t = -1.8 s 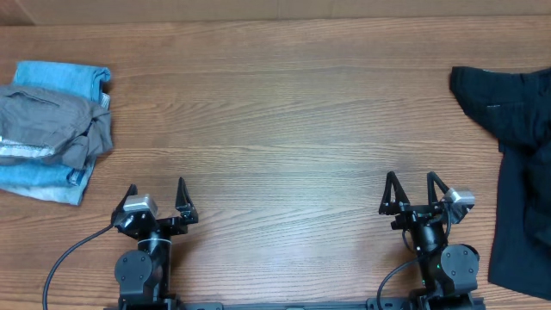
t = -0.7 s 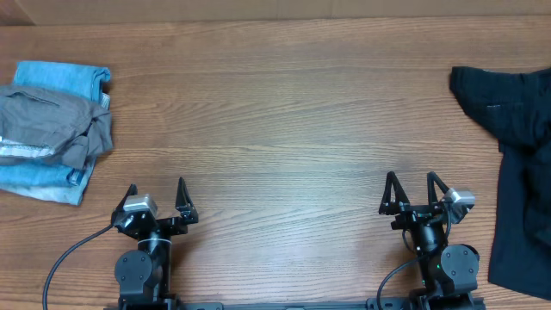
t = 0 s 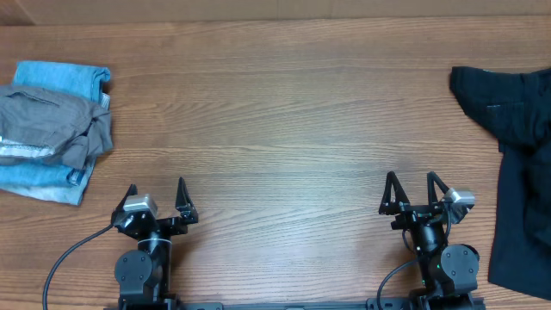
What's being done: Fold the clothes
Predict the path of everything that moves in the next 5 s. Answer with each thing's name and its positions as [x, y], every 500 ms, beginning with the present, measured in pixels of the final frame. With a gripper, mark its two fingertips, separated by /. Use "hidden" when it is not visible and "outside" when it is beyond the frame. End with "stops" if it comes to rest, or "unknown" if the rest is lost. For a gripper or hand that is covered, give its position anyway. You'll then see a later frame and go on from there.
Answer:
black shorts: [527, 121] [527, 121] [527, 121] [527, 121] [527, 121] [527, 121] [520, 120] [502, 118] [419, 119] [329, 136] [314, 141]
robot's right gripper: [391, 174]/[429, 174] [429, 158]/[473, 156] [483, 38]/outside outside outside outside outside outside [381, 55]/[381, 55] [235, 134]/[237, 133] [284, 92]/[326, 80]

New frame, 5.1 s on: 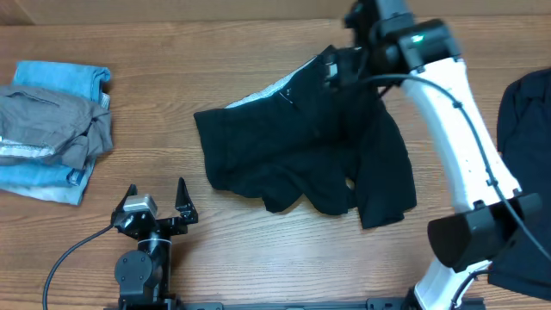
black shorts: [313, 141] [313, 141] [313, 141] [313, 141] [313, 141] [313, 141] [313, 141] [313, 139] [285, 88] [287, 95] [295, 118]
robot's left gripper: [136, 187]/[180, 180] [143, 177]/[189, 177] [176, 116]/[215, 110] [180, 124]/[215, 103] [184, 135]/[217, 114] [186, 137]/[217, 117] [196, 137]/[221, 122] [211, 113]/[211, 113] [187, 16]/[187, 16] [145, 14]/[145, 14] [147, 48]/[147, 48]
robot's right gripper: [320, 79]/[360, 75] [386, 84]/[386, 84] [359, 55]/[402, 57] [343, 50]/[377, 35] [323, 60]/[349, 41] [330, 65]/[331, 65] [330, 65]/[331, 65] [329, 61]/[329, 61] outside [434, 4]/[435, 4] [471, 50]/[471, 50]

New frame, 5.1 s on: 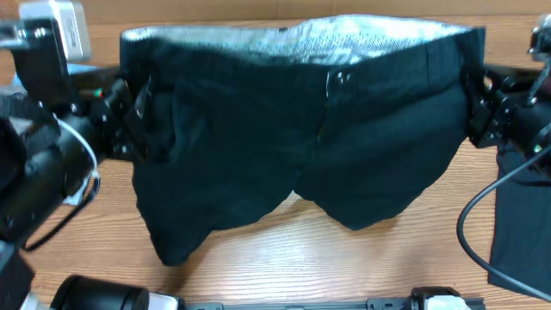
black shorts: [297, 122] [294, 129] stops
robot's left gripper: [150, 61]/[150, 61] [175, 80]/[175, 80] [208, 52]/[208, 52] [172, 47]/[211, 40] [210, 51]/[211, 51] [232, 96]/[232, 96] [228, 108]/[228, 108] [239, 117]/[239, 117] [225, 87]/[225, 87] [220, 88]/[220, 88] [220, 94]/[220, 94]
robot's right gripper: [468, 64]/[468, 64] [432, 64]/[432, 64] [361, 35]/[361, 35] [321, 17]/[356, 10] [364, 94]/[374, 94] [375, 163]/[375, 163] [391, 161]/[391, 161] [397, 132]/[397, 132] [391, 155]/[391, 155] [299, 177]/[299, 177] [349, 164]/[349, 164]

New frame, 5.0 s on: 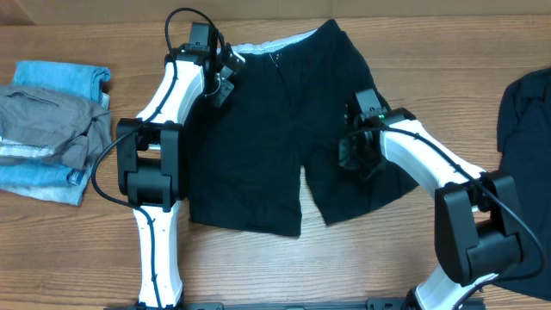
black shorts: [291, 131] [293, 131] [296, 132] [296, 131] [292, 129] [288, 126] [288, 123] [310, 120] [320, 119] stops
robot's left gripper: [220, 94]/[220, 94] [211, 108]/[211, 108] [214, 128]/[214, 128] [220, 98]/[220, 98] [221, 88]/[221, 88] [221, 89]/[225, 91] [215, 75]/[224, 78] [218, 54]/[231, 58] [217, 58]/[231, 63] [205, 68]/[217, 72] [214, 86]/[221, 88]
robot's right gripper: [349, 164]/[349, 164] [370, 162]/[370, 162] [392, 140]/[392, 140] [386, 129]/[386, 129] [296, 164]/[296, 164] [280, 178]/[298, 174] [288, 185]/[288, 185] [356, 158]/[356, 158] [379, 148]/[379, 148] stops

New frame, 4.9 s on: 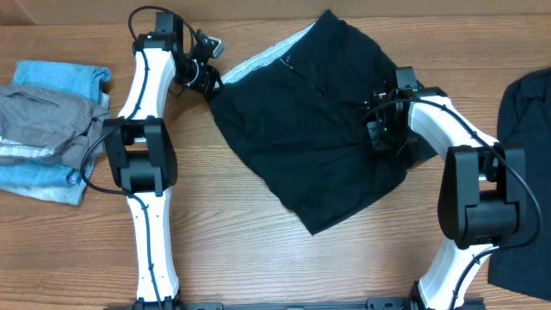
robot's left gripper: [214, 84]/[223, 87] [209, 83]/[212, 84] [209, 64]/[229, 74] [214, 73]/[234, 84] [222, 86]/[223, 86] [195, 93]/[195, 93] [197, 123]/[197, 123] [213, 130]/[214, 129] [235, 61]/[261, 59] [260, 79]/[277, 79] [270, 81]/[271, 81]
robot's right gripper: [380, 146]/[381, 146] [381, 145]/[381, 145] [381, 146]/[381, 145] [381, 146]/[381, 146] [381, 145]/[381, 145] [381, 150]/[382, 150] [390, 153]/[390, 153] [387, 154]/[420, 146] [392, 123]/[433, 123] [399, 122]/[441, 125] [399, 121]/[441, 124]

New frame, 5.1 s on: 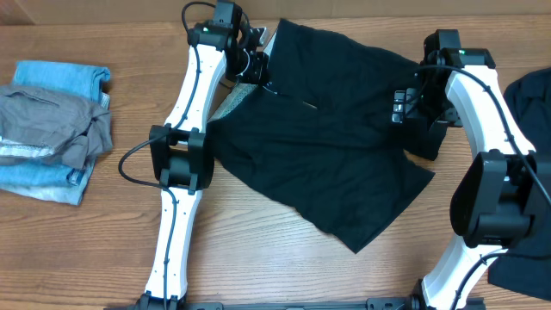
black shorts: [329, 128] [317, 125] [302, 122] [293, 125] [286, 126] [287, 121] stops
robot's left gripper: [270, 79]/[270, 79] [248, 69]/[248, 69] [211, 82]/[212, 82] [204, 102]/[204, 102] [203, 101]/[203, 101] [207, 96]/[208, 96] [192, 99]/[215, 89] [222, 48]/[222, 48] [219, 60]/[219, 60] [198, 40]/[214, 39] [205, 60]/[222, 56]
robot's right gripper: [399, 121]/[441, 124] [399, 120]/[441, 123] [394, 119]/[434, 123] [384, 132]/[418, 139] [390, 142]/[390, 142] [394, 121]/[394, 121] [381, 111]/[415, 110] [375, 91]/[375, 91] [380, 106]/[380, 106] [372, 88]/[407, 89] [396, 115]/[438, 131]

